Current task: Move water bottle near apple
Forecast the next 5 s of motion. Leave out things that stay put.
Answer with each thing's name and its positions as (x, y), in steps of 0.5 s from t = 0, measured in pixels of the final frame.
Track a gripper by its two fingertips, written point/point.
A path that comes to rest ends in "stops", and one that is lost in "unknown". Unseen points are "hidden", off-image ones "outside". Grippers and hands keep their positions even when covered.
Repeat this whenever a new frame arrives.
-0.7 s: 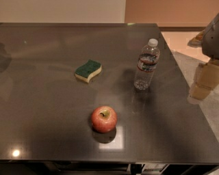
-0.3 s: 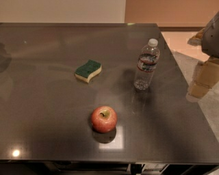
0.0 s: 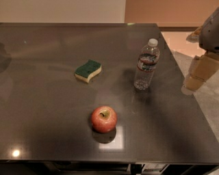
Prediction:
clear plastic water bottle: (146, 66) (146, 66) (146, 66) (146, 66) (146, 66) (146, 66) (145, 66) (144, 69) (143, 77) (141, 85) (139, 93)
robot gripper: (186, 91)/(188, 39) (174, 81)/(179, 36) (161, 78)/(169, 37) (150, 77)/(159, 39) (145, 76)/(157, 38) (142, 70)/(149, 46) (141, 66)/(146, 48) (141, 68)/(145, 50) (142, 77)/(142, 57) (142, 87)/(139, 64) (140, 95)/(136, 72)

